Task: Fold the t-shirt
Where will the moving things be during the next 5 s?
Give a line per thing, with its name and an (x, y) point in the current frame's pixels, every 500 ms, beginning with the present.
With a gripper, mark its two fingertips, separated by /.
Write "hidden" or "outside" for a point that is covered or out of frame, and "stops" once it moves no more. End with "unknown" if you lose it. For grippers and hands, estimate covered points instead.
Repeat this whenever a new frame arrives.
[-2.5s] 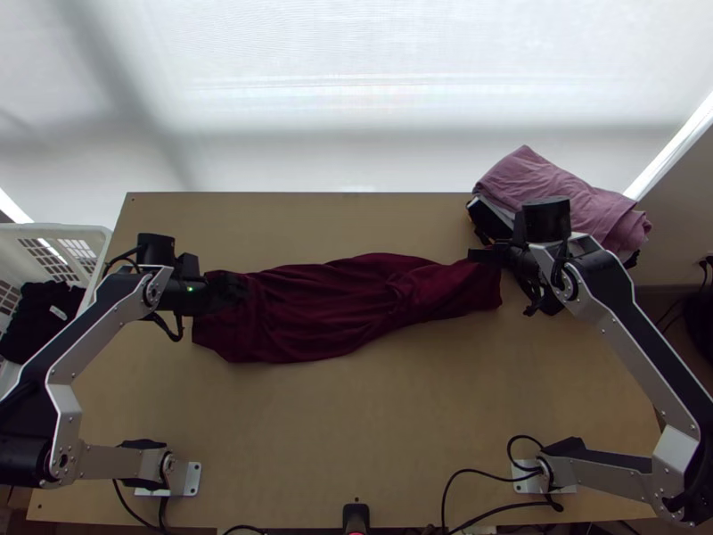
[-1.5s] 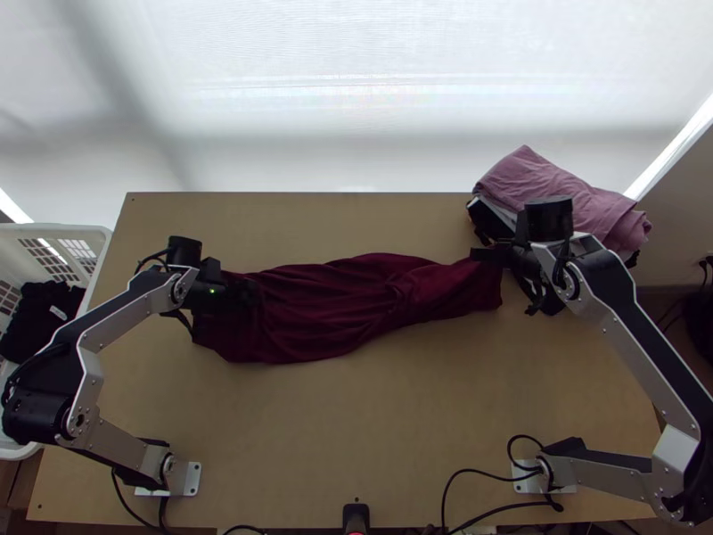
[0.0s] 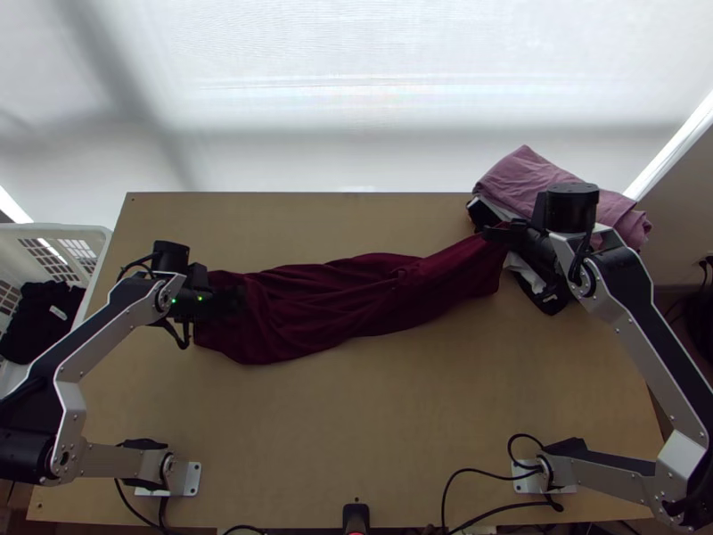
maroon t-shirt: (340, 301) (340, 300) (340, 300) (340, 299) (338, 296) (339, 256) (341, 193) (344, 130) (367, 211) (390, 344) (344, 388)
robot's left gripper: (242, 308)/(242, 308) (244, 304)/(244, 304) (247, 296)/(247, 296) (251, 288)/(251, 288) (241, 280)/(241, 280) (214, 230)/(214, 230) (106, 142)/(143, 117) outside outside outside outside/(23, 254)
robot's right gripper: (514, 219)/(514, 219) (514, 219)/(514, 219) (514, 219)/(514, 219) (514, 219)/(514, 219) (514, 219)/(514, 219) (516, 214)/(516, 214) (579, 97)/(579, 97) outside outside outside (676, 294)/(676, 294)

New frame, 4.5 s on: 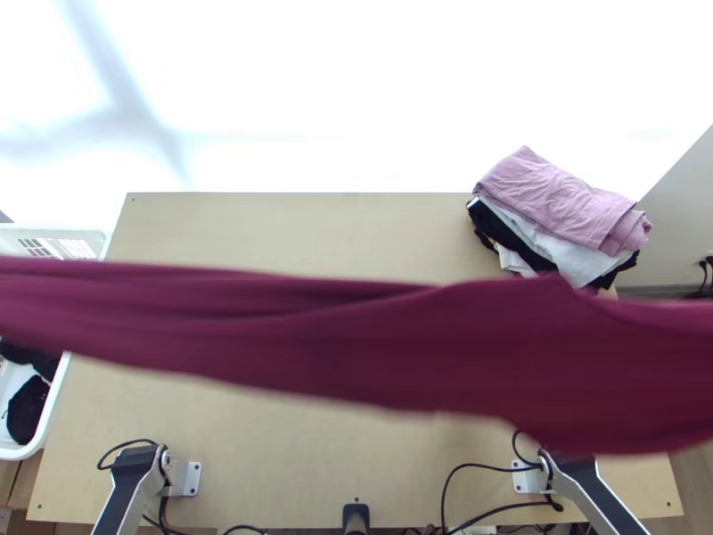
maroon t-shirt: (390, 344) (344, 388) (342, 380) (342, 366) (337, 328) (335, 307) (336, 315) stops
robot's left gripper: outside outside/(23, 254) (108, 269)/(141, 254) (150, 251)/(184, 233) (149, 216)/(179, 195) (170, 192)/(170, 192) (150, 172)/(150, 172) (145, 201)/(145, 201) (167, 272)/(167, 272) (168, 286)/(168, 286) (165, 288)/(165, 288)
robot's right gripper: outside (676, 294)/(676, 294) (536, 243)/(536, 243) (502, 226)/(502, 226) (485, 179)/(485, 179) (475, 162)/(475, 162) (503, 156)/(503, 156) (507, 275)/(507, 275) (494, 348)/(494, 348) (486, 364)/(486, 364) (482, 376)/(482, 376)

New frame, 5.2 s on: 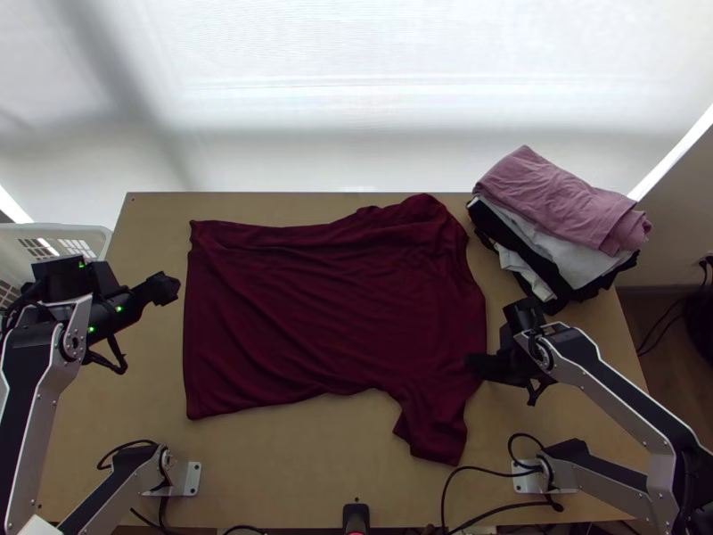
maroon t-shirt: (336, 315) (336, 315) (336, 315) (336, 315) (336, 315) (336, 315) (338, 309) (339, 265) (340, 197) (348, 194) (370, 289)
robot's left gripper: (164, 288)/(164, 288) (169, 311)/(169, 311) (186, 394)/(186, 394) (187, 413)/(187, 413) (195, 419)/(195, 419) (198, 417)/(198, 417) (196, 396)/(196, 396) (186, 271)/(186, 271) (77, 174)/(118, 146) outside outside
robot's right gripper: (481, 374)/(481, 374) (469, 367)/(469, 367) (470, 367)/(470, 367) (470, 367)/(470, 367) (471, 366)/(471, 366) (473, 365)/(473, 365) (478, 353)/(478, 353) (498, 256)/(498, 256) (544, 139)/(544, 139) outside outside

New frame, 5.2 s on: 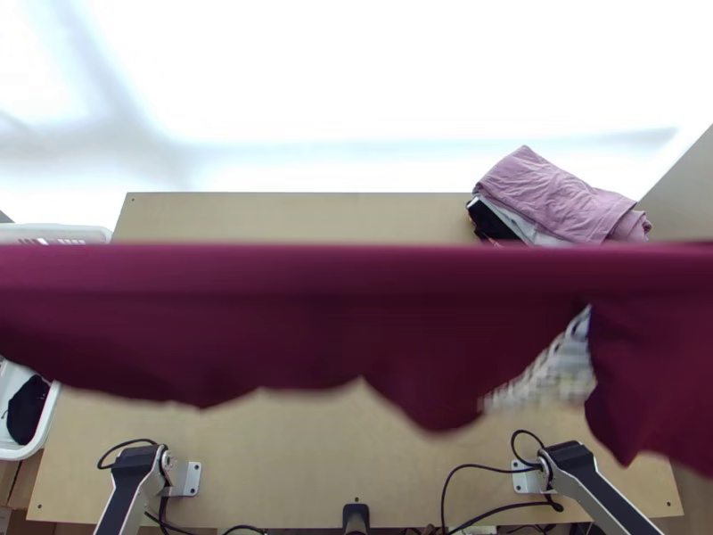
maroon t-shirt: (379, 327) (348, 396) (344, 373) (345, 363) (340, 339) (335, 320) (337, 331) (339, 342) stops
robot's left gripper: outside (12, 292)/(57, 267) (99, 277)/(135, 252) (136, 273)/(166, 247) (143, 247)/(170, 220) (145, 235)/(172, 208) (155, 263)/(185, 237) (162, 286)/(189, 267) (180, 294)/(180, 294) (178, 290)/(178, 290) (179, 315)/(179, 315)
robot's right gripper: outside (652, 269)/(652, 269) (528, 250)/(528, 250) (507, 237)/(507, 237) (486, 213)/(486, 213) (475, 206)/(475, 206) (470, 227)/(470, 227) (470, 251)/(470, 251) (470, 275)/(470, 275) (484, 302)/(484, 302) (496, 351)/(496, 351)

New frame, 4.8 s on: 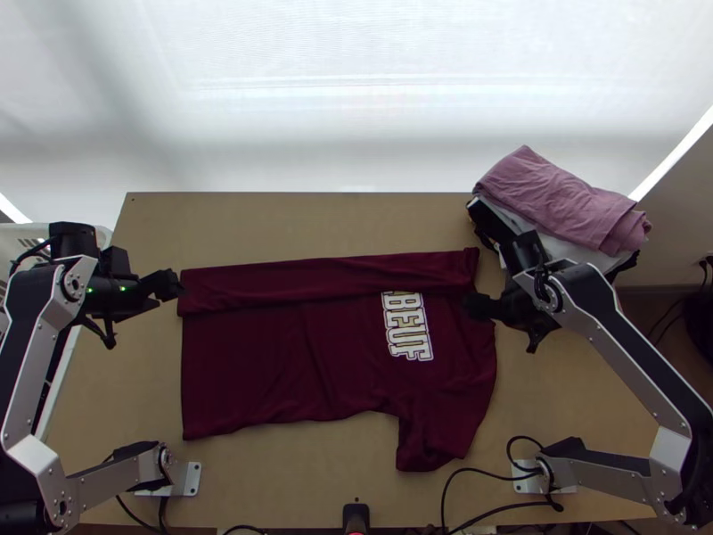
robot's left gripper: (174, 296)/(174, 296) (178, 346)/(178, 346) (171, 357)/(171, 357) (172, 367)/(172, 367) (165, 400)/(165, 400) (175, 432)/(175, 432) (184, 429)/(184, 429) (185, 434)/(185, 434) (188, 433)/(188, 433) (185, 418)/(185, 418) (165, 405)/(196, 414)
robot's right gripper: (490, 316)/(490, 316) (498, 377)/(498, 377) (496, 396)/(496, 396) (488, 399)/(488, 399) (483, 401)/(483, 401) (482, 401)/(482, 401) (482, 400)/(482, 400) (482, 400)/(482, 400) (482, 398)/(482, 398) (484, 389)/(484, 389) (498, 381)/(498, 381)

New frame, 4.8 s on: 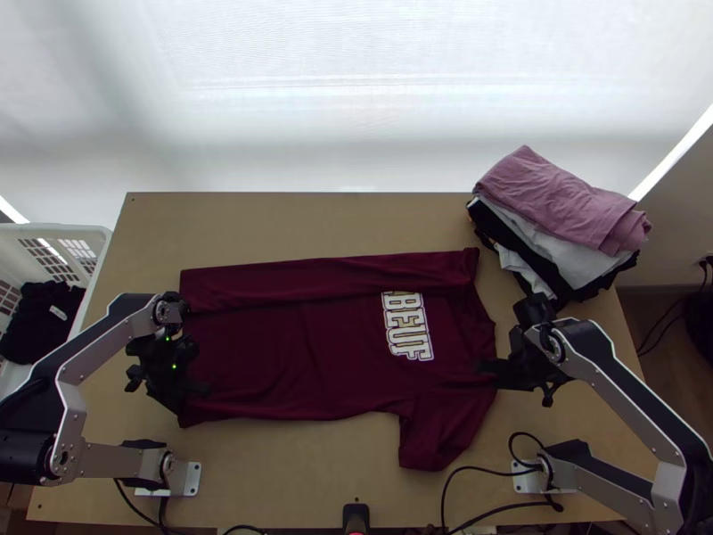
maroon t-shirt: (341, 342) (343, 338) (341, 322) (339, 312) (337, 305) (335, 299) stops
robot's left gripper: (182, 413)/(182, 413) (161, 374)/(200, 384) (162, 344)/(201, 352) (164, 300)/(204, 303) (157, 277)/(197, 275) (170, 280)/(206, 274) (190, 259)/(190, 259) (168, 269)/(168, 269) (180, 295)/(180, 295) (193, 302)/(193, 302) (214, 310)/(214, 310)
robot's right gripper: (495, 383)/(495, 383) (498, 361)/(498, 361) (492, 315)/(492, 315) (479, 261)/(479, 261) (467, 245)/(467, 245) (463, 234)/(463, 234) (461, 226)/(461, 226) (468, 179)/(468, 179) (483, 153)/(483, 153) (485, 151)/(485, 151) (492, 146)/(492, 146)

